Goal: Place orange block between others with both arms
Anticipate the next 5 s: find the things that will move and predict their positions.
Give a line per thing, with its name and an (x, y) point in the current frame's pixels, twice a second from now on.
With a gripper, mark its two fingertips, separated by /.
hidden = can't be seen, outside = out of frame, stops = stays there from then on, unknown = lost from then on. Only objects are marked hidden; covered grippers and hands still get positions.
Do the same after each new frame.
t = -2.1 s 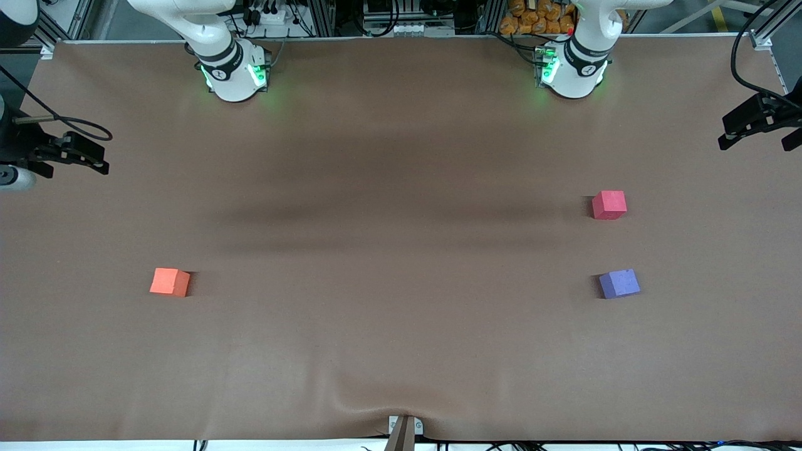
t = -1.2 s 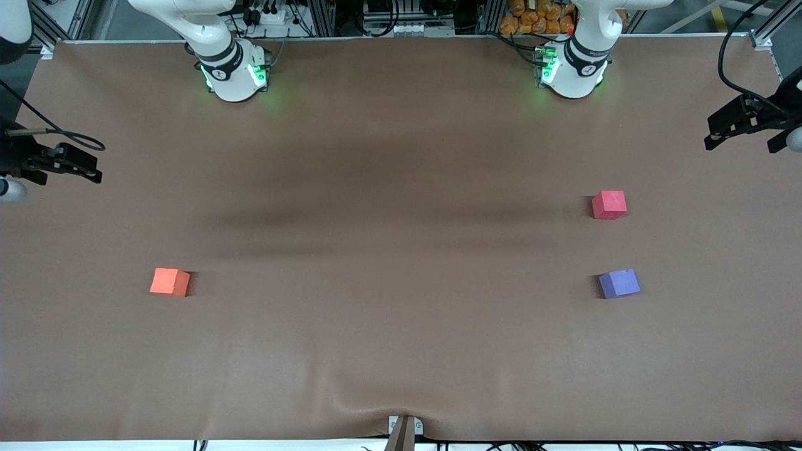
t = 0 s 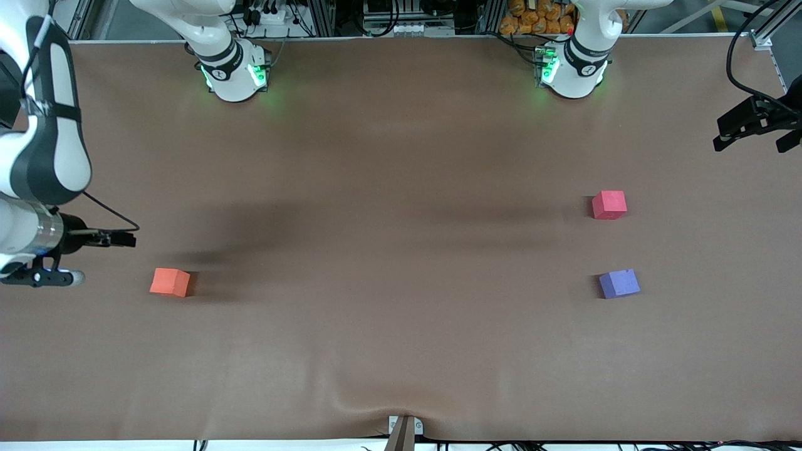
orange block: (170, 282) (170, 282) (170, 282) (170, 282) (171, 282) (172, 282) (183, 286) (229, 285) (295, 274) (377, 255) (407, 247)
robot's right gripper: (92, 241)/(132, 242) (109, 255)/(146, 257) (124, 278)/(160, 279) (147, 280)/(180, 282) (156, 280)/(186, 282) (164, 280)/(182, 282) (164, 283)/(185, 282) (220, 283)/(241, 277) (284, 269)/(305, 264) (366, 257)/(387, 254) (403, 254)/(423, 250)

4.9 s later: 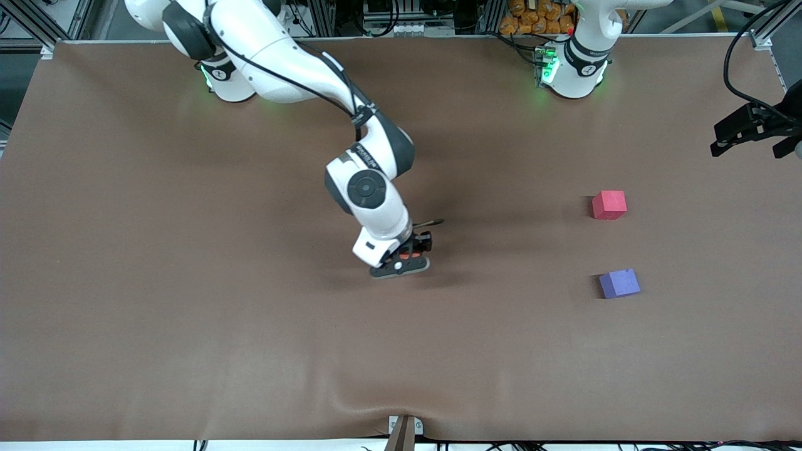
robot's left gripper: (715, 152)/(773, 153) (713, 153)/(771, 154) (709, 155)/(766, 156) (686, 163)/(741, 166) (585, 193)/(634, 191) (462, 219)/(506, 214) (405, 229)/(444, 229) (389, 230)/(424, 231) (384, 235)/(418, 233) (383, 235)/(416, 232) (390, 235)/(412, 232)
robot's right gripper: (398, 259)/(418, 255) (394, 230)/(414, 229) (393, 233)/(411, 233) (385, 237)/(418, 237) (354, 235)/(392, 236) (260, 242)/(300, 248) (171, 242)/(215, 246) (104, 206)/(152, 208) (68, 196)/(118, 197) (31, 175)/(82, 176) (38, 156)/(88, 159)

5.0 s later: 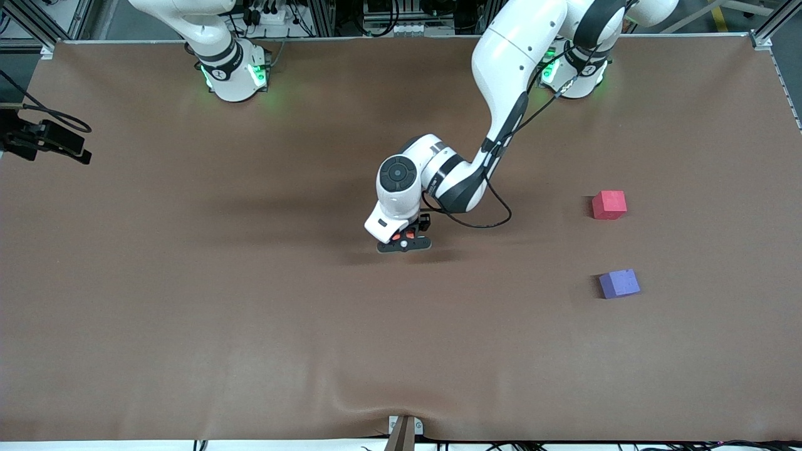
orange block: (401, 236) (431, 251) (526, 256) (588, 253) (613, 249) (617, 245) stops
robot's left gripper: (390, 235)/(412, 232) (412, 253)/(431, 249) (513, 255)/(534, 249) (578, 249)/(599, 245) (608, 244)/(629, 243) (610, 240)/(630, 239) (608, 241)/(627, 240) (602, 242)/(621, 241) (605, 242)/(624, 241) stops

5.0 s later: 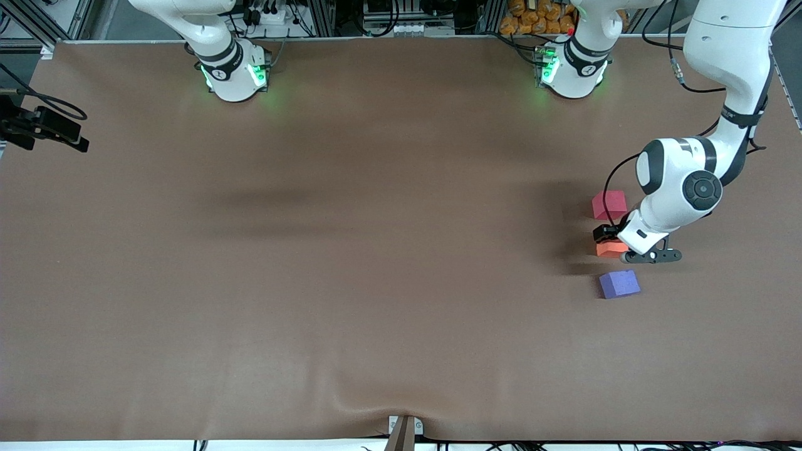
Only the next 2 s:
robot's left gripper: (600, 241)/(629, 240) (608, 248)/(643, 247) (661, 233)/(706, 231) (706, 200)/(759, 196) (705, 164)/(760, 161)

